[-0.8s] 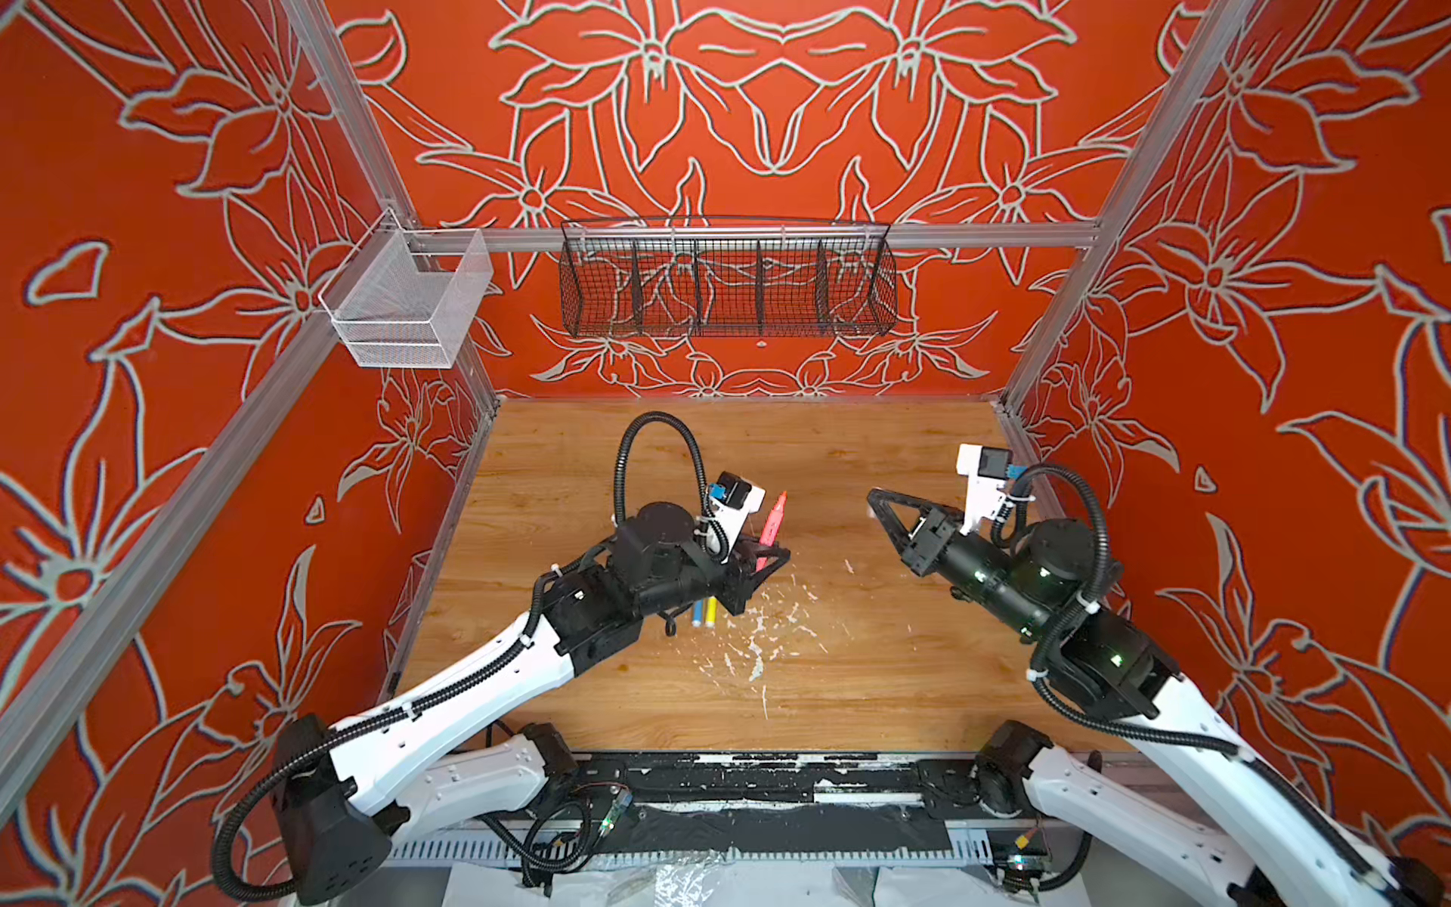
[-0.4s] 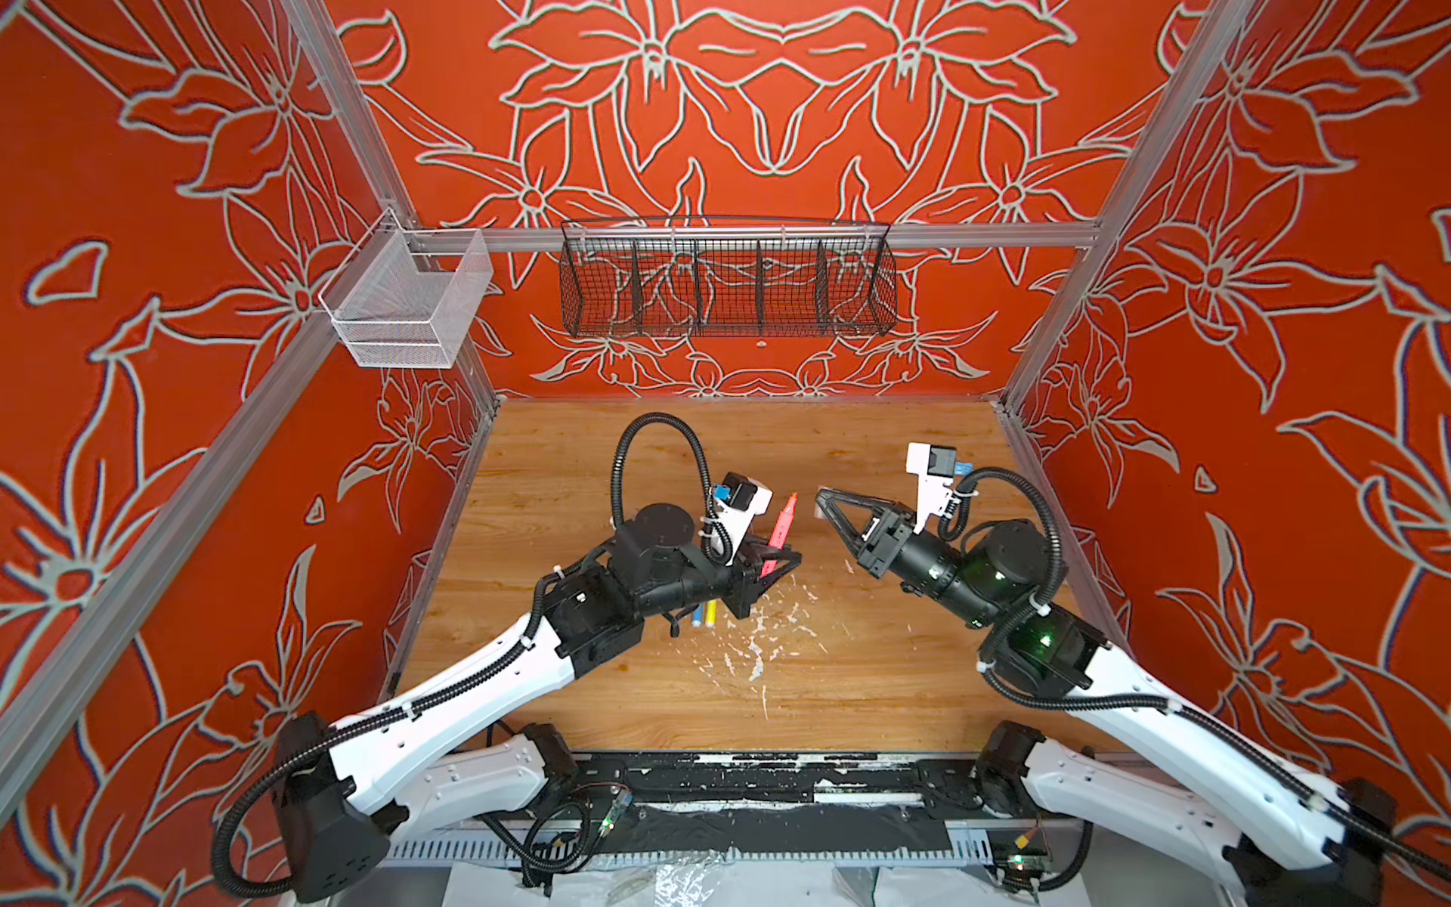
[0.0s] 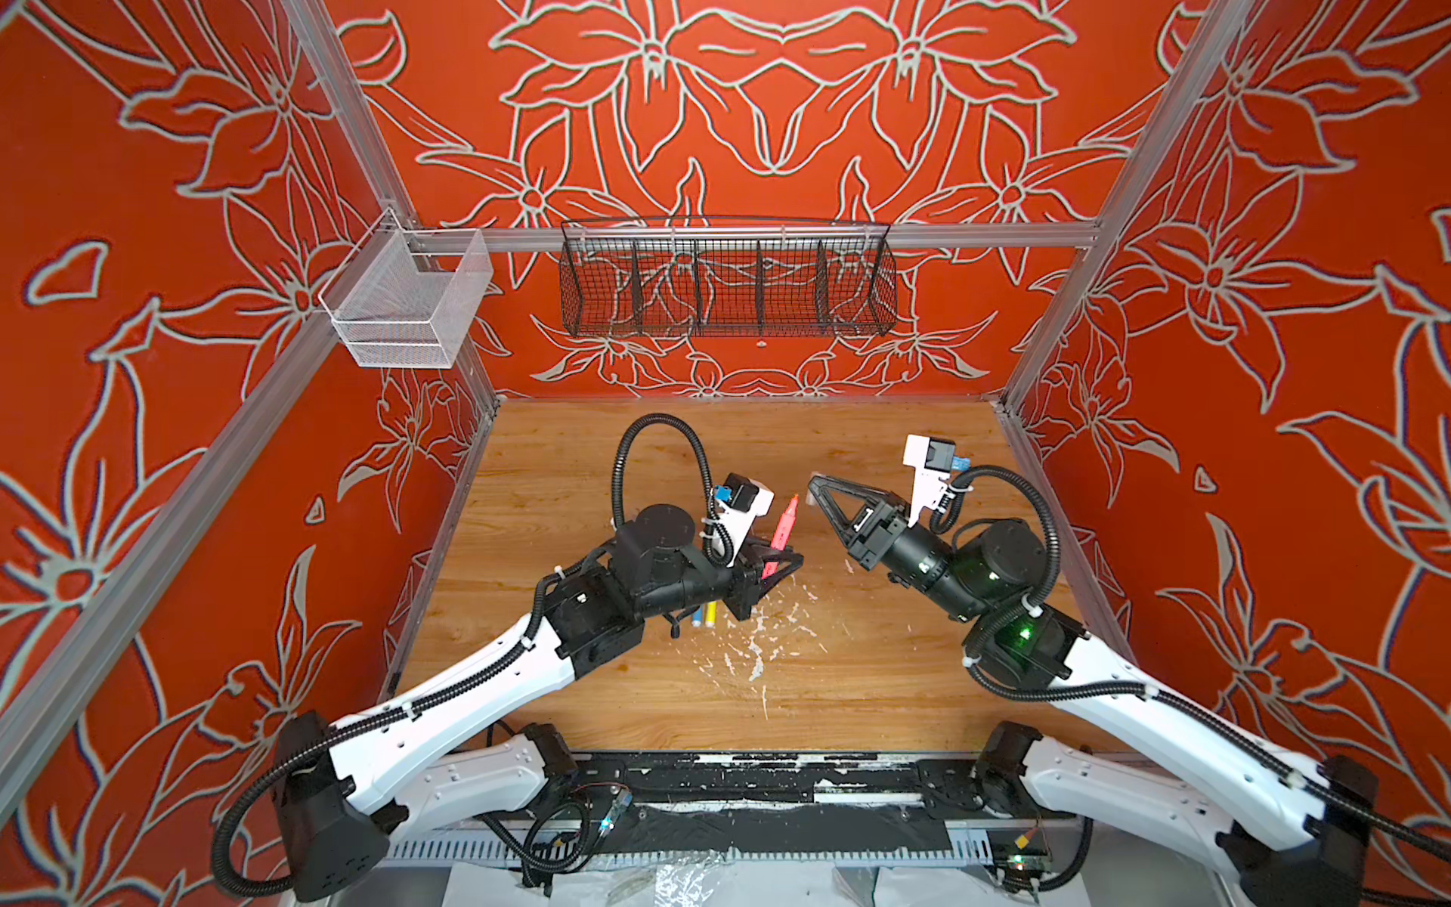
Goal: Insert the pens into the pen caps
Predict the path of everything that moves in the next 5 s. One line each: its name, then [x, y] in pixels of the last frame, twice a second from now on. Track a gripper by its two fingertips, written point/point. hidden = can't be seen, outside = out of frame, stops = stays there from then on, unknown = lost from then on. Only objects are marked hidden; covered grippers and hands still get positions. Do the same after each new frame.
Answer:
clear pen cap: [814, 488] [805, 476] [798, 480] [793, 491] [792, 507] [795, 511] [790, 513] [788, 516] [793, 519] [798, 522] [798, 535]
left gripper: [800, 560]/[780, 551] [800, 560]/[780, 551] [800, 560]/[778, 551] [797, 561]/[776, 554] [794, 570]/[773, 563] [797, 573]/[775, 564] [795, 574]/[772, 567] [794, 574]/[771, 567] [795, 575]/[772, 567] [796, 577]/[773, 567] [796, 589]/[771, 578]
right gripper: [816, 476]/[812, 483] [807, 467]/[803, 474] [800, 471]/[796, 477] [795, 485]/[790, 492] [796, 509]/[789, 515] [806, 503]/[799, 510] [795, 496]/[788, 503] [789, 495]/[782, 502] [796, 500]/[790, 506] [803, 503]/[799, 511] [817, 516]/[808, 522]

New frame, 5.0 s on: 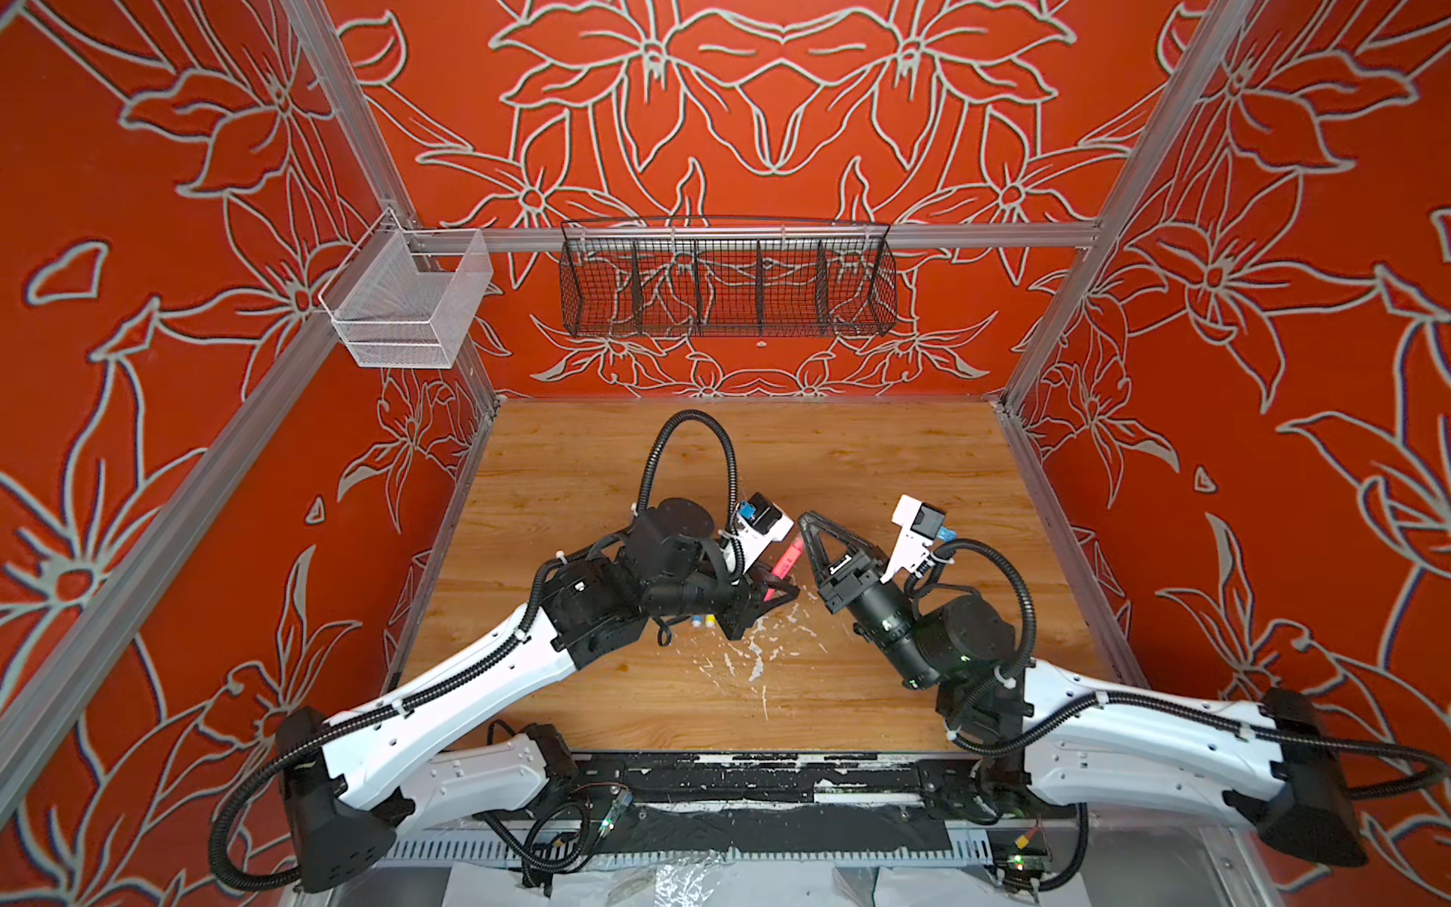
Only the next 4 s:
pink pen: [784, 562] [758, 554] hidden hidden [744, 605] stops
clear pen cap: [800, 535] [766, 527] hidden hidden hidden [746, 576] stops
left gripper: [798, 590]/[773, 578] [770, 585]/[747, 577] [759, 598]/[738, 592] [758, 610]/[738, 606] [748, 592]/[716, 584] [670, 519]/[630, 503] [608, 549]/[569, 537] [612, 544]/[565, 542] [612, 537]/[565, 537]
right gripper: [809, 515]/[803, 522] [924, 529]/[882, 528] [959, 526]/[916, 528] [979, 541]/[915, 541] [1004, 549]/[923, 541] [1007, 547]/[930, 539] [984, 540]/[921, 535] stops

